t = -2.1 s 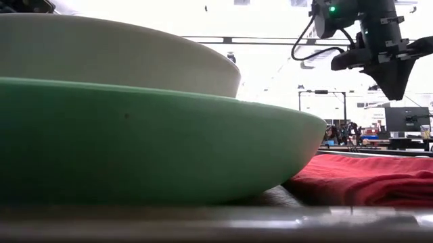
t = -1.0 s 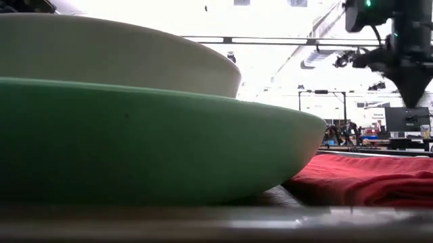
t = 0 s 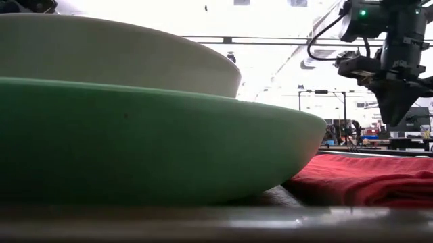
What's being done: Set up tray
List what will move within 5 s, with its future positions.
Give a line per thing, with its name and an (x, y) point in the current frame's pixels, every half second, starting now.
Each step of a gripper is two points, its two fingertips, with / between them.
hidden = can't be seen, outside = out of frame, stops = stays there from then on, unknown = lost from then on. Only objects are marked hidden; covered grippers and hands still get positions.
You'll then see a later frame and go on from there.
robot's left gripper: (54, 41)/(47, 35) (54, 41)/(47, 35) (54, 42)/(46, 36) (60, 42)/(53, 38) (65, 43)/(58, 39) (64, 46)/(57, 42) stops
robot's right gripper: (386, 124)/(389, 125) (383, 134)/(386, 135) (382, 136)/(386, 137) (367, 132)/(377, 135) (361, 130)/(378, 135) (347, 123)/(364, 132) (345, 123)/(364, 132) (351, 121)/(371, 128) (365, 126)/(384, 128) (369, 140)/(389, 138) (370, 147)/(390, 146)

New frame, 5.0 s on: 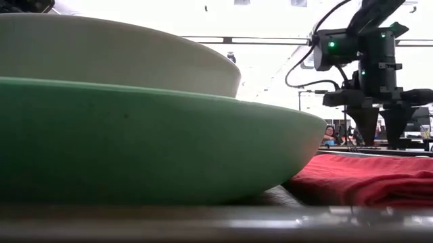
robot's right gripper: (370, 147)/(390, 146) (367, 150)/(385, 148) (370, 160)/(387, 157) (370, 169)/(385, 167) (373, 169)/(386, 167) (373, 169)/(385, 168) (377, 169)/(382, 168) (379, 169)/(380, 169) (379, 168)/(379, 168) (370, 161)/(370, 161) (373, 162)/(373, 162)

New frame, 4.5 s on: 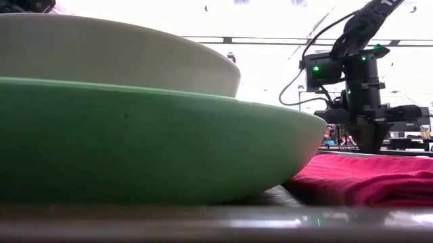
metal fork: (380, 150) (384, 151) (388, 152) (394, 150) (374, 123) (365, 113) (359, 106) (354, 98) (351, 92) (348, 87) (347, 73)
robot's left gripper: (64, 46)/(57, 42) (63, 46)/(57, 42) (63, 47)/(56, 43) (61, 50)/(54, 47) (60, 53)/(53, 50) (67, 56)/(61, 53) stops
robot's right gripper: (370, 161)/(370, 161) (373, 162)/(373, 162) (376, 162)/(377, 162) (384, 157)/(384, 157) (358, 128)/(358, 128) (349, 119)/(349, 119) (337, 114)/(337, 114) (330, 109)/(330, 109) (318, 106)/(318, 106) (306, 107)/(306, 107) (301, 101)/(301, 101)

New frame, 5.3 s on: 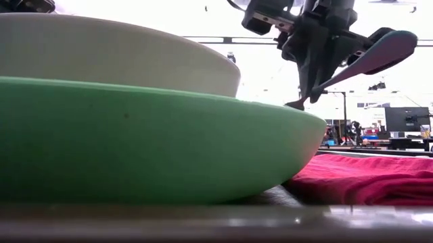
metal fork: (352, 71) (362, 63) (373, 87) (373, 98) (373, 121) (373, 137) (373, 142) (372, 149) (373, 156) (371, 161) (356, 169)
robot's right gripper: (307, 99)/(307, 99) (317, 96)/(317, 96) (322, 116)/(322, 116) (319, 120)/(319, 120) (321, 124)/(321, 124) (324, 149)/(324, 149) (322, 149)/(322, 149) (313, 163)/(313, 163) (326, 166)/(326, 166) (324, 166)/(324, 166) (320, 166)/(324, 167)

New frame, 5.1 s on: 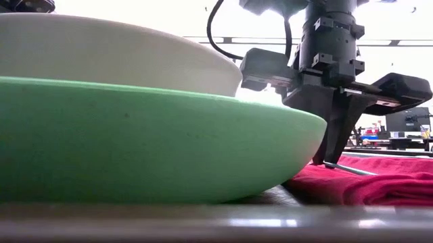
robot's right gripper: (320, 166)/(325, 167) (325, 165)/(335, 166) (309, 131)/(321, 134) (348, 102)/(357, 103) (364, 87)/(370, 87) (343, 84)/(350, 84) (332, 90)/(339, 90) (321, 93)/(327, 93) (320, 95)/(328, 95) (315, 95)/(324, 96) (318, 113)/(326, 113)

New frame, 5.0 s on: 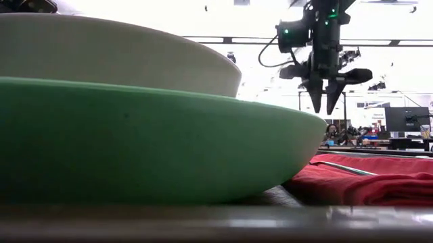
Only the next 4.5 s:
robot's right gripper: (318, 113)/(326, 113) (323, 135)/(331, 135) (315, 134)/(323, 135) (316, 146)/(324, 147) (317, 156)/(325, 156) (318, 149)/(326, 148) (323, 156)/(331, 155) (327, 163)/(334, 162) (329, 163)/(334, 162) (333, 162)/(333, 162)

